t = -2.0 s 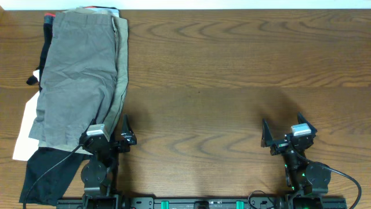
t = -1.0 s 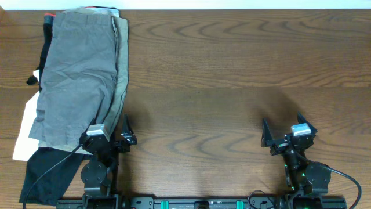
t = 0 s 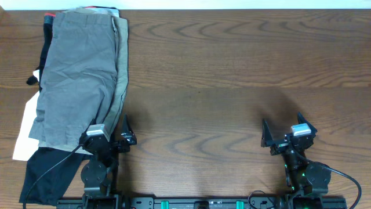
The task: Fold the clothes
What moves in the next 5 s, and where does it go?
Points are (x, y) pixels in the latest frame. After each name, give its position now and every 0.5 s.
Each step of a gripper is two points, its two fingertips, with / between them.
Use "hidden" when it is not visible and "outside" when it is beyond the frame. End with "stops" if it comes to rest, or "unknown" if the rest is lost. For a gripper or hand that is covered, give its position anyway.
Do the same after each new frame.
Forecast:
robot's left gripper: (97, 120)/(126, 115) (97, 120)/(126, 115) (97, 120)/(126, 115) (97, 120)/(126, 116) (86, 109)/(120, 105) (83, 68)/(117, 65) (96, 48)/(125, 52) (40, 60)/(68, 53) (48, 74)/(70, 67) (48, 74)/(69, 67) (64, 72)/(64, 71)
robot's right gripper: (264, 119)/(296, 113) (264, 119)/(296, 113) (264, 119)/(296, 113) (263, 119)/(295, 113) (267, 101)/(301, 92) (253, 57)/(279, 47) (239, 56)/(259, 49) (229, 64)/(249, 55) (223, 71)/(243, 62) stops

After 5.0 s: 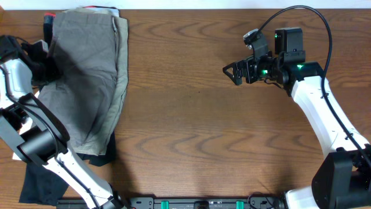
grey shorts: (77, 79) (91, 72) (198, 70) (202, 69) (206, 69) (206, 69) (207, 69) (226, 82) (239, 88) (250, 93) (250, 93)
robot's left gripper: (64, 72)/(64, 71) (130, 30)/(130, 30) (234, 57)/(246, 64) (183, 36)/(210, 43) (114, 45)/(143, 43) (112, 47)/(140, 49) (112, 47)/(140, 50) (112, 47)/(140, 50) (112, 47)/(140, 50) (112, 47)/(140, 50) (136, 63)/(160, 66)
robot's right gripper: (224, 70)/(245, 61) (238, 45)/(259, 39) (283, 29)/(307, 28) (282, 34)/(305, 35) (224, 58)/(246, 60) (208, 67)/(222, 61) (225, 83)/(225, 83) (278, 103)/(278, 103) (304, 82)/(316, 90) (254, 54)/(271, 54) (241, 65)/(259, 65)

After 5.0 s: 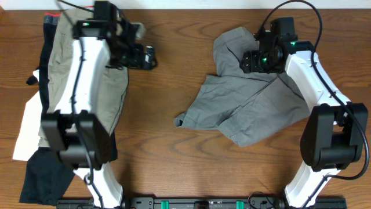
grey shorts: (250, 93) (250, 93) (250, 93) (247, 99) (240, 105) stops
robot's left gripper: (136, 63)/(160, 66) (161, 66)/(183, 73) (130, 56)/(153, 55) (109, 45)/(134, 41) (99, 47)/(124, 43) (130, 69)/(155, 69) (149, 92)/(170, 93) (165, 93)/(187, 93) (163, 94)/(187, 92) (180, 94)/(181, 94) (180, 94)/(181, 94)
robot's right gripper: (241, 65)/(259, 65) (261, 55)/(279, 57) (256, 62)/(256, 62) (224, 84)/(224, 84) (190, 123)/(194, 120) (221, 56)/(238, 52) (240, 51)/(258, 49) (240, 51)/(259, 49) (240, 49)/(259, 46) (246, 26)/(262, 23) (261, 41)/(281, 40)

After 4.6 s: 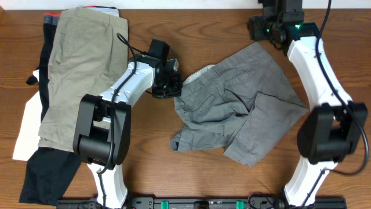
grey shorts: (239, 106) (239, 106) (239, 106) (230, 95) (209, 47) (218, 46) (226, 82) (227, 80) (225, 77) stops
robot's left gripper: (180, 94)/(181, 94) (180, 94)/(181, 94) (180, 94)/(180, 94) (163, 80)/(164, 80) (134, 2)/(134, 2) (95, 0)/(97, 1) (111, 14)/(112, 15) (153, 13)/(154, 13) (164, 16)/(169, 17) (140, 16)/(164, 16) (120, 47)/(150, 46)
robot's right gripper: (250, 26)/(266, 23) (260, 43)/(279, 41) (251, 53)/(264, 51) (253, 47)/(253, 47) outside (334, 2)/(334, 2) (346, 29)/(346, 29) (305, 17)/(305, 17) (274, 18)/(277, 18) (265, 19)/(288, 22) (258, 49)/(261, 49)

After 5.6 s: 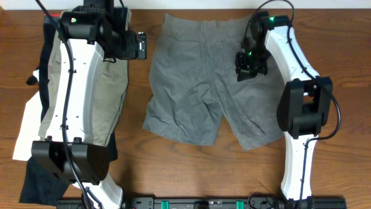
grey shorts: (223, 80) (227, 77) (243, 74) (272, 76) (275, 77) (275, 77) (275, 77) (254, 81) (229, 85) (211, 88) (207, 89)
robot's left gripper: (115, 51)/(145, 51) (115, 51)/(145, 51) (116, 51)/(146, 50) (141, 37)/(168, 39) (182, 44)/(204, 50) (188, 49)/(211, 53) (199, 50)/(209, 49) (205, 58)/(205, 58) (156, 69)/(157, 69) (125, 97)/(149, 89) (101, 57)/(132, 48)
robot's right gripper: (239, 80)/(239, 80) (240, 87)/(240, 87) (274, 67)/(275, 68) (293, 61)/(309, 68) (303, 37)/(324, 45) (288, 36)/(309, 43) (286, 38)/(307, 44) (285, 39)/(307, 45) (273, 37)/(294, 41) (257, 52)/(279, 57) (250, 80)/(251, 80)

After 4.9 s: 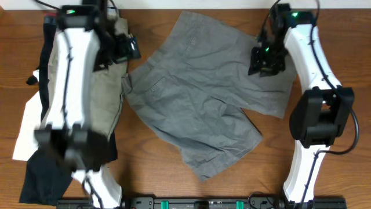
grey shorts: (207, 89) (207, 89) (220, 86) (241, 81) (249, 79) (249, 79) (249, 79) (249, 79) (249, 80) (224, 87) (224, 87)
robot's left gripper: (108, 65)/(137, 56) (97, 54)/(128, 46) (96, 51)/(128, 43) (110, 47)/(141, 42) (123, 58)/(151, 61) (148, 81)/(168, 89) (157, 86)/(176, 96) (174, 93)/(181, 97) (163, 98)/(164, 98) (139, 106)/(140, 106) (141, 102)/(141, 102)
robot's right gripper: (250, 74)/(258, 76) (245, 96)/(245, 96) (257, 80)/(259, 81) (286, 62)/(290, 64) (289, 50)/(308, 59) (278, 45)/(299, 51) (261, 51)/(276, 52) (291, 59)/(311, 58) (295, 63)/(315, 63) (277, 84)/(292, 86) (247, 138)/(261, 137)

